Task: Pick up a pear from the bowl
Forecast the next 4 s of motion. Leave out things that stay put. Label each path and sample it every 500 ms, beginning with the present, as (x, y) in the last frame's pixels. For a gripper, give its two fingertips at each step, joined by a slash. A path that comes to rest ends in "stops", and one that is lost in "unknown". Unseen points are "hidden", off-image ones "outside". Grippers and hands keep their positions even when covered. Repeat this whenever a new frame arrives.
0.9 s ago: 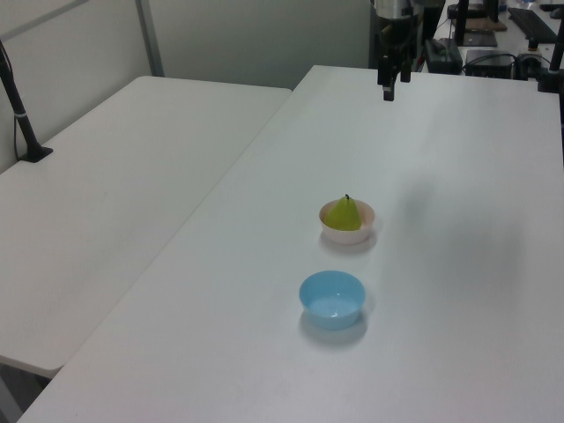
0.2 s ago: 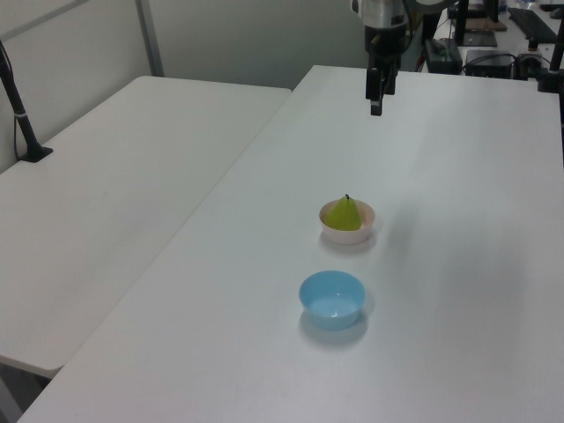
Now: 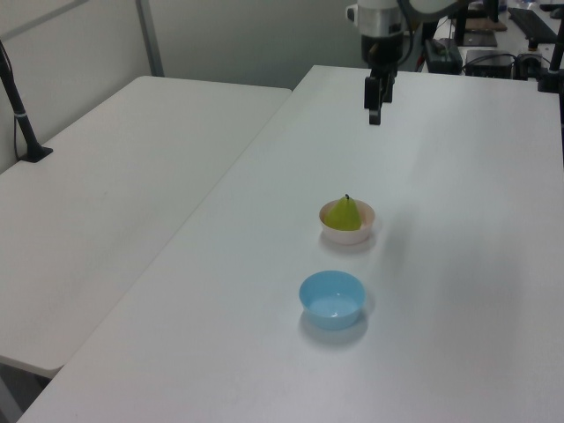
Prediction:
green pear: (344, 217) (344, 217) (344, 217) (343, 217) (341, 204) (348, 163) (376, 128) (375, 152) (372, 166)
gripper: (386, 104)/(375, 125) (362, 157)/(355, 181) (348, 197)/(342, 223) (346, 213)/(342, 233) (342, 206)/(338, 225) (352, 159)/(346, 176) (380, 125)/(374, 139) (379, 150)/(373, 164) (377, 152)/(369, 172)

